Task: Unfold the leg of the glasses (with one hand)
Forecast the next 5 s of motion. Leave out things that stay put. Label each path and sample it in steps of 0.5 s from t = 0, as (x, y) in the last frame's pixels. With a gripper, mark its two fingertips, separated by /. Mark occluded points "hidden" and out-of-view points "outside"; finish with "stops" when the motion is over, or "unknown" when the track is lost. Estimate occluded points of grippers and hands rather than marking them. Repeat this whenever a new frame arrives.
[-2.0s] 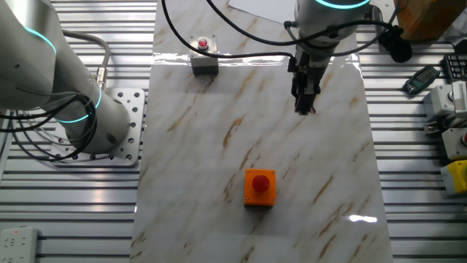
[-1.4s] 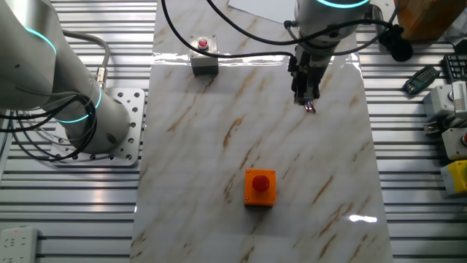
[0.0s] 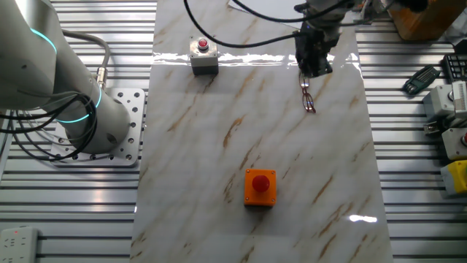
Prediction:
gripper: (304, 75)/(304, 75) (306, 67)/(306, 67) (313, 59)/(313, 59) (315, 61)/(315, 61) (318, 63)/(318, 63) (320, 60)/(320, 60) stops

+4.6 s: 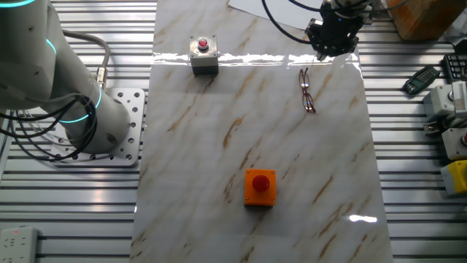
gripper: (320, 59)/(320, 59) (320, 59)/(320, 59) (321, 55)/(321, 55) (316, 56)/(316, 56) (310, 54)/(310, 54) (308, 53)/(308, 53) (306, 55)/(306, 55) (306, 58)/(306, 58) (306, 59)/(306, 59) stops

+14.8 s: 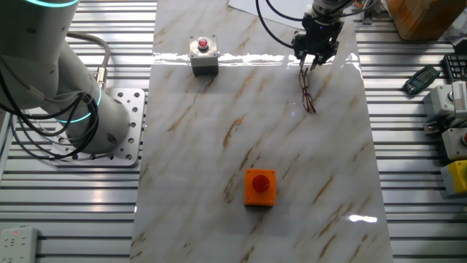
gripper: (303, 68)/(310, 69) (305, 68)/(309, 69) (307, 68)/(308, 68) (307, 66)/(308, 66) (307, 64)/(309, 65) (307, 63)/(308, 64) (307, 61)/(308, 61) (308, 59)/(309, 60) stops

